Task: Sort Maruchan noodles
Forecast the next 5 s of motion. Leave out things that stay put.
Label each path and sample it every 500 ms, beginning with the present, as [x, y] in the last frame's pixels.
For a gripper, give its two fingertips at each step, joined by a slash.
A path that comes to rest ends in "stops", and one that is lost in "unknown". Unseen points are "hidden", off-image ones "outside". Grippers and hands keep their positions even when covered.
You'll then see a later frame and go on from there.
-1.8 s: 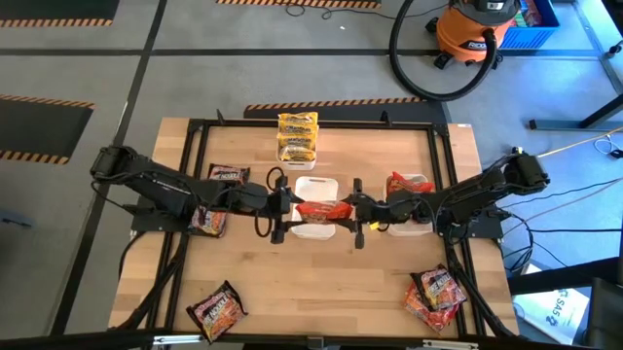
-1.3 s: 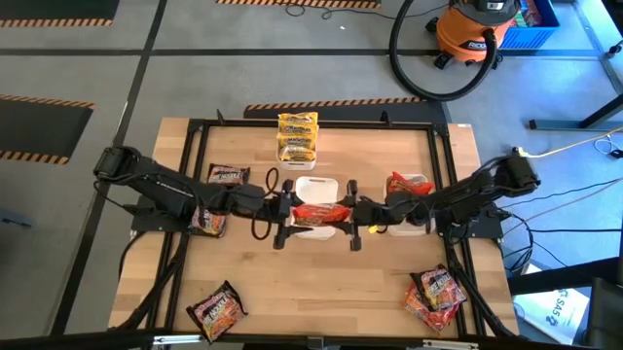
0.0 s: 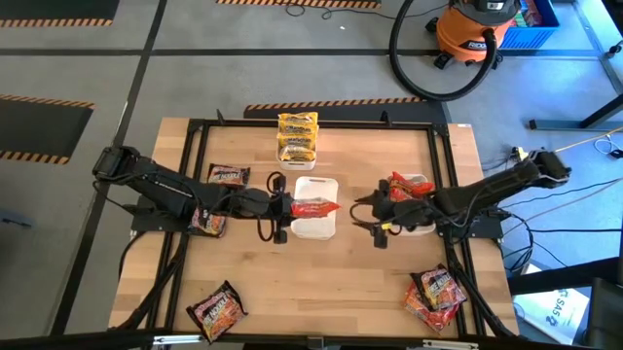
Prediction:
red noodle packet: [313, 208] [313, 210] [313, 210] [313, 210] [313, 210] [315, 210] [331, 209] [367, 208] [397, 207] stops
robot's right gripper: [352, 222]/[355, 203] [339, 224]/[339, 201] [310, 218]/[311, 196] [310, 220]/[310, 199] [305, 221]/[306, 201] [305, 214]/[305, 206] [319, 215]/[319, 206] [362, 216]/[363, 207] [396, 220]/[398, 212] [404, 219]/[406, 212] [409, 216]/[412, 208]

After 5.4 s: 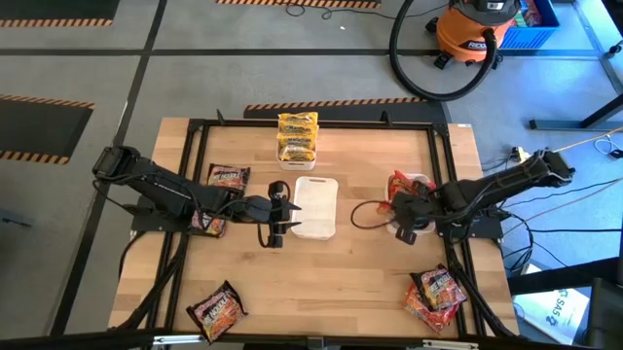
red noodle packet: [402, 207] [417, 209] [417, 208] [413, 206] [413, 205] [414, 202] stops
white plastic bin: [409, 205] [409, 205] [409, 203] [409, 201] [409, 199] [409, 195] [410, 191] stops
robot's right gripper: [395, 218]/[397, 210] [410, 218]/[412, 210] [407, 219]/[409, 211] [405, 218]/[408, 210] [406, 214]/[411, 202] [408, 203]/[413, 191] [410, 199]/[414, 190] [407, 203]/[415, 189] [387, 243]/[394, 227] [404, 278]/[414, 263] [427, 295]/[442, 283]

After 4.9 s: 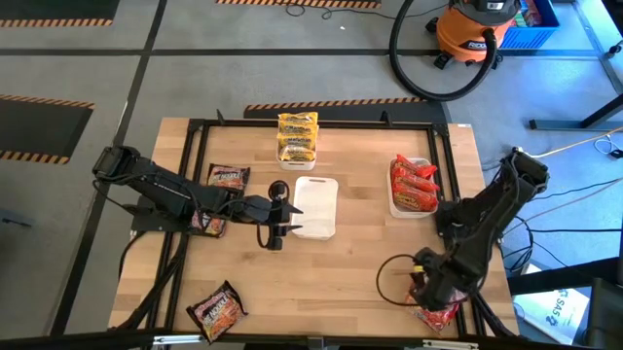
red noodle packet: [431, 305] [431, 304] [431, 303] [428, 302] [418, 301] [383, 269] [370, 250] [370, 249] [370, 250] [368, 257] [370, 262]
black and pink noodle packet: [438, 288] [436, 280] [433, 275] [430, 273] [428, 272] [420, 255] stops
robot's left gripper: [303, 214]/[302, 226] [303, 214]/[302, 226] [303, 214]/[302, 226] [303, 214]/[302, 226] [303, 214]/[303, 226] [303, 214]/[303, 226] [308, 220]/[307, 232] [330, 246]/[328, 259] [352, 256]/[349, 268] [351, 240]/[350, 252] [349, 244]/[348, 256]
robot's right gripper: [427, 295]/[442, 283] [415, 279]/[423, 271] [407, 264]/[411, 258] [426, 320]/[431, 315] [413, 309]/[418, 303] [373, 276]/[377, 270] [365, 256]/[369, 249] [374, 231]/[377, 225] [374, 241]/[377, 235] [371, 251]/[374, 245] [375, 259]/[378, 252]

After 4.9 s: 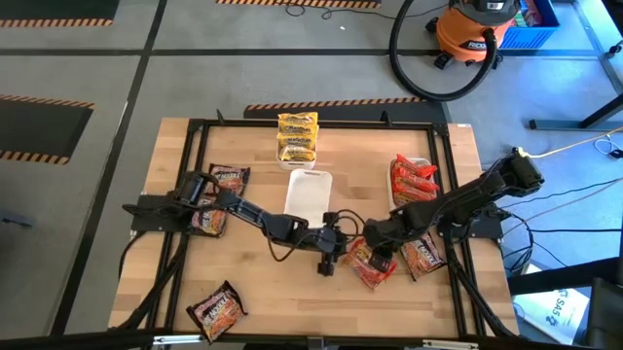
red noodle packet: [370, 262] [369, 262] [368, 263] [368, 264] [367, 266] [369, 266] [370, 266] [369, 266] [370, 266] [374, 261] [389, 236]
robot's left gripper: [349, 240]/[348, 252] [351, 254]/[348, 266] [353, 255]/[349, 266] [353, 253]/[350, 264] [345, 267]/[342, 278] [351, 262]/[347, 273] [351, 259]/[348, 270] [354, 256]/[352, 267] [351, 252]/[349, 264] [326, 244]/[323, 256] [308, 239]/[306, 251]
robot's right gripper: [375, 259]/[378, 253] [383, 265]/[386, 259] [378, 260]/[385, 247] [370, 264]/[376, 252] [367, 267]/[374, 255] [367, 267]/[373, 255] [359, 265]/[364, 253] [359, 263]/[362, 255] [361, 261]/[362, 257] [366, 259]/[367, 255] [384, 229]/[386, 224]

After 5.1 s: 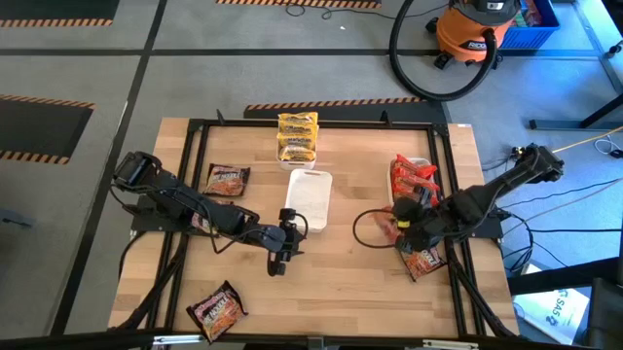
red noodle packet: [395, 228] [412, 206] [413, 206] [418, 203] [419, 203] hidden hidden hidden [433, 199] [429, 200] [424, 201]
robot's right gripper: [390, 221]/[392, 215] [408, 199]/[409, 194] [409, 199]/[410, 194] [415, 201]/[416, 196] [411, 207]/[411, 202] [411, 206]/[411, 201] [411, 201]/[412, 196] [414, 199]/[415, 194] [419, 198]/[420, 194] [409, 200]/[409, 196] [407, 207]/[407, 203]

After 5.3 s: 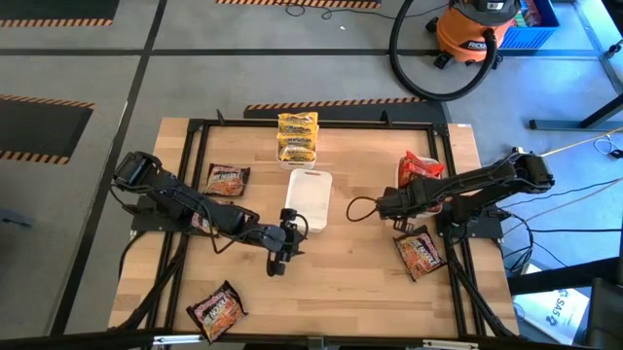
robot's left gripper: [307, 240]/[304, 252] [307, 240]/[304, 252] [307, 240]/[304, 252] [307, 240]/[304, 252] [307, 240]/[304, 252] [307, 240]/[304, 252] [307, 240]/[305, 252] [285, 206]/[286, 218] [245, 170]/[252, 178] [226, 162]/[235, 168] [232, 176]/[239, 184]
robot's right gripper: [405, 207]/[407, 203] [408, 209]/[412, 198] [424, 196]/[424, 196] [428, 206]/[428, 205] [426, 208]/[426, 208] [421, 206]/[421, 205] [363, 222]/[363, 221] [342, 222]/[344, 210] [334, 225]/[335, 209] [335, 212]/[336, 195] [337, 219]/[335, 203]

